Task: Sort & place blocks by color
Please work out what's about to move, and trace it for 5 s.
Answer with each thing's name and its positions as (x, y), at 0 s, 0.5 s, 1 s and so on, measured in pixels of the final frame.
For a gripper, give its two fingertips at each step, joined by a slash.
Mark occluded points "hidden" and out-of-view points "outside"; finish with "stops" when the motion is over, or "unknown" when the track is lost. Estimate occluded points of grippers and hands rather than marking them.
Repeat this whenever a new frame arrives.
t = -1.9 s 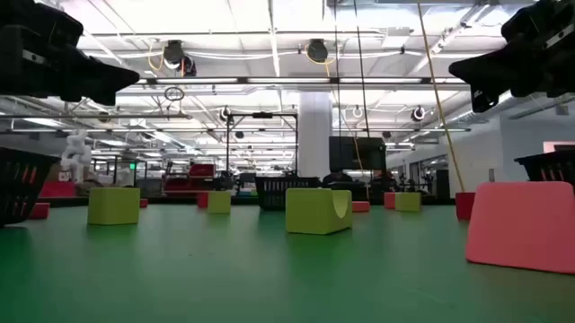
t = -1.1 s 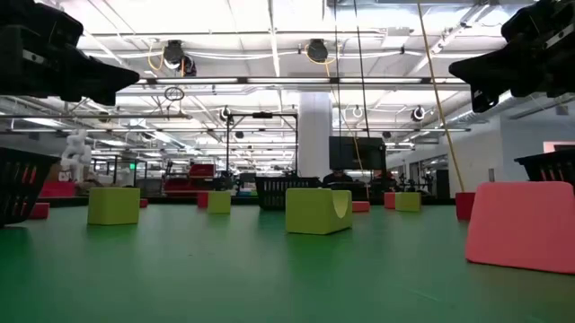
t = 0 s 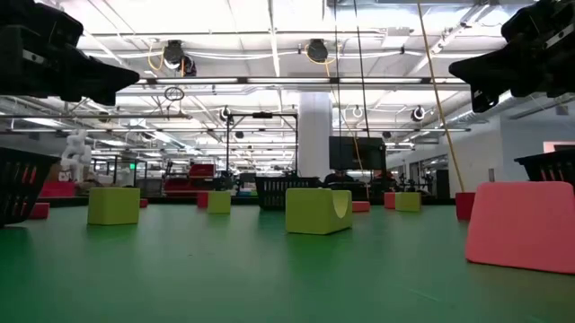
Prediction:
flat red block: (134, 203) (134, 203) (134, 203) (134, 203) (134, 203) (134, 203) (134, 203) (134, 203) (151, 190) (212, 148) (271, 127)
robot's left gripper: (138, 76)/(136, 75) (138, 76)/(136, 75) (139, 71)/(137, 70) (143, 58)/(141, 55) (158, 94)/(154, 74) (145, 148)/(161, 149) (123, 184)/(138, 188) (123, 209)/(134, 212) (136, 198)/(140, 200) (230, 140)/(235, 137) (275, 136)/(281, 134)

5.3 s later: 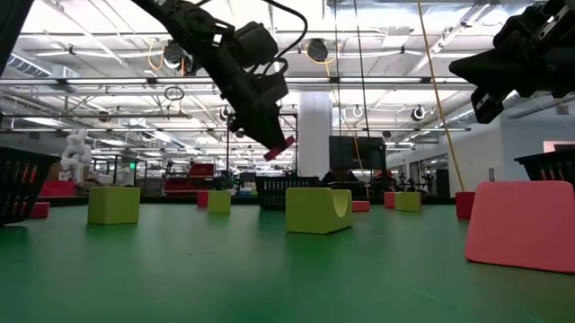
green block: (408, 202) (408, 202) (408, 202) (408, 202) (408, 202) (408, 202) (408, 202) (409, 199) (424, 174) (466, 117) hidden
robot's left gripper: (280, 150)/(285, 148) (281, 146)/(294, 138) (279, 113)/(292, 97) (266, 24)/outside (240, 61)/(237, 34) (230, 88)/(224, 64) (228, 93)/(221, 70) (227, 96)/(223, 73) (226, 102)/(222, 77) (226, 104)/(223, 80) (225, 107)/(225, 81)
robot's right gripper: (449, 81)/(449, 81) (449, 80)/(449, 80) (448, 82)/(447, 82) (438, 80)/(436, 94) (408, 111)/(413, 115) (404, 172)/(406, 171) (411, 196)/(410, 194) (400, 199)/(399, 197) (418, 173)/(415, 174) (478, 98)/(465, 109) outside/(550, 111)

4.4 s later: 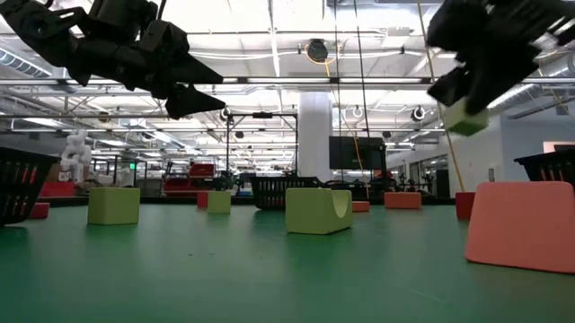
robot's left gripper: (226, 104)/(223, 80) (225, 106)/(225, 81) (224, 109)/(227, 83) (217, 108)/(224, 85) (200, 112)/(214, 95) (200, 110)/(213, 94) (202, 123)/(214, 111) (207, 134)/(220, 125) (212, 131)/(225, 120) (217, 125)/(231, 113) (244, 88)/(253, 77)
robot's right gripper: (462, 106)/(450, 116) (553, 88)/(527, 105) outside/(542, 130) outside/(532, 131) (463, 124)/(457, 136) (527, 157)/(522, 160) (543, 161)/(540, 160) (548, 162)/(547, 161) (565, 188)/(562, 185) (553, 188)/(550, 186) (457, 126)/(457, 130)

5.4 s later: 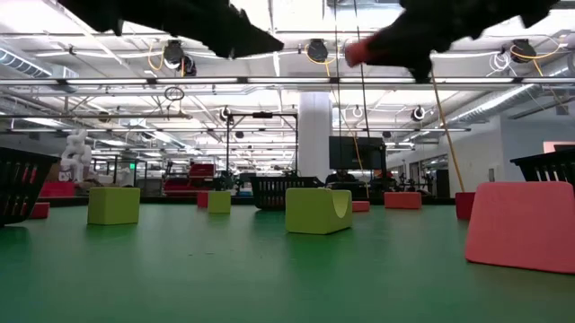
red cylinder block: (367, 51) (323, 22) (306, 43) (304, 49) (303, 52) (304, 50) (304, 46) (304, 49) (270, 14) hidden hidden
robot's left gripper: (273, 37)/(284, 45) (285, 27)/(294, 52) (294, 34)/(303, 61) (299, 37)/(310, 60) (301, 44)/(306, 52) (297, 49)/(304, 65) (298, 45)/(304, 58) (298, 44)/(303, 54) (269, 20)/(275, 30) outside outside
robot's right gripper: (362, 47)/(363, 58) (319, 24)/(317, 39) (301, 43)/(300, 58) (300, 51)/(300, 66) (301, 51)/(300, 66) (301, 44)/(300, 60) (301, 47)/(300, 63) (301, 48)/(300, 64) (303, 40)/(300, 79) (303, 58)/(302, 91) (304, 68)/(304, 99)

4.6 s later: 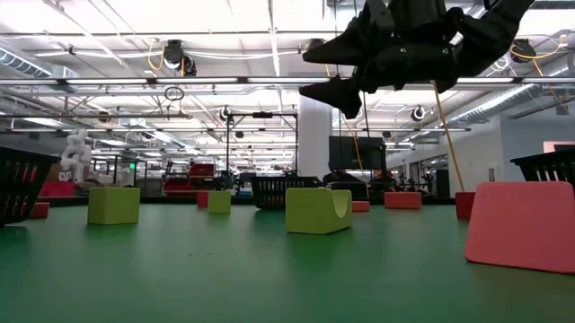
red rectangular block: (31, 211) (31, 211) (31, 211) (31, 211) (31, 211) (31, 211) (33, 208) (37, 204) (79, 182) (242, 116) (288, 139)
robot's left gripper: outside (68, 36)/(53, 9) outside (25, 126)/outside (40, 155)/(48, 146) (59, 183)/(51, 182) (49, 203)/(37, 205) (40, 214)/(27, 220) (85, 193)/(84, 193) (255, 111)/(257, 110) (297, 128)/(300, 127)
robot's right gripper: (303, 61)/(303, 93) (306, 65)/(304, 98) (306, 64)/(304, 97) (308, 73)/(307, 106) (309, 79)/(307, 106) (312, 96)/(313, 120) (314, 102)/(315, 125) (315, 105)/(316, 128) (314, 103)/(316, 127) (324, 106)/(326, 128) (361, 107)/(367, 122)

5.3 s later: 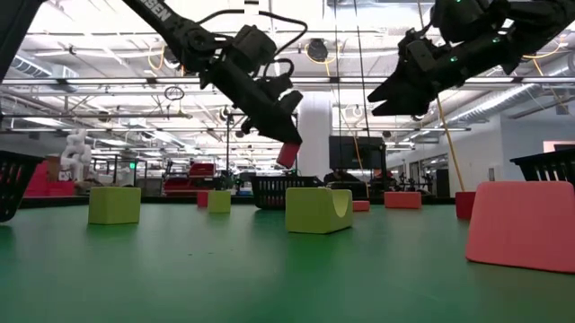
green cube: (219, 202) (219, 202) (219, 202) (219, 202) (219, 202) (219, 202) (223, 198) (303, 109) (317, 70) (326, 46) (327, 44)
robot's left gripper: (297, 143)/(301, 142) (292, 145)/(302, 143) (261, 151)/(267, 148) (226, 170)/(230, 168) (222, 191)/(227, 191) (219, 197)/(223, 199) (224, 194)/(228, 193) (298, 110)/(303, 99) (319, 59)/(324, 45) (320, 46)/(325, 32) (322, 42)/(326, 29)
robot's right gripper: (370, 98)/(377, 113) (372, 98)/(379, 112) (373, 100)/(380, 114) (372, 98)/(379, 114) (373, 91)/(379, 108) (373, 92)/(380, 109) (373, 92)/(380, 109) (371, 53)/(362, 72) (346, 29)/(345, 31) (329, 36)/(335, 33) (321, 47)/(330, 42)

